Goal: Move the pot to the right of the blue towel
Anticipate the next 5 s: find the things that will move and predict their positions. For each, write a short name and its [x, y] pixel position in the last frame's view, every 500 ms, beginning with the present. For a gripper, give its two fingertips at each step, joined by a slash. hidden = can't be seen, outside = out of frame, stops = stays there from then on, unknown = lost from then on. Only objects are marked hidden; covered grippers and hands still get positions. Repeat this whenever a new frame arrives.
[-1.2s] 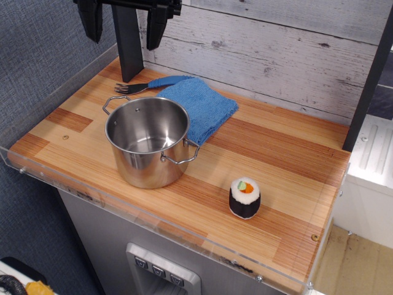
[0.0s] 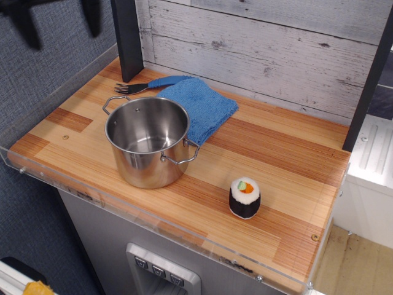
stainless steel pot: [150, 142] [150, 142] [150, 142] [150, 142] [147, 138] [143, 133] [139, 128] [126, 84] [151, 39] [211, 48] [260, 96]
black robot gripper: [37, 49]/[95, 36] [45, 92]/[101, 82] [57, 123]/[109, 116] [73, 138]/[121, 132] [82, 141]/[120, 133] [89, 141]/[114, 132] [96, 140]/[109, 130] [80, 97]/[93, 87] [103, 50]/[116, 39] [160, 58]/[174, 51] [209, 100]/[223, 96]

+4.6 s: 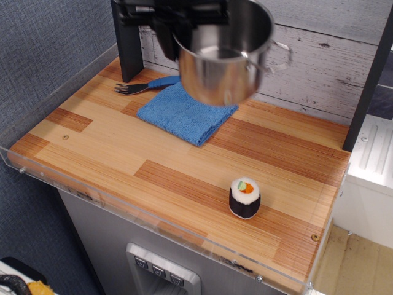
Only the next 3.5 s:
stainless steel pot: [223, 50] [263, 99] [277, 117] [282, 126] [277, 120] [273, 115] stops
black robot gripper: [172, 60]/[185, 53] [213, 103]/[227, 100] [230, 120]/[244, 116] [230, 125]/[254, 126] [220, 127]/[257, 127] [210, 120]/[258, 119] [198, 75]/[248, 73] [186, 30]/[237, 27]

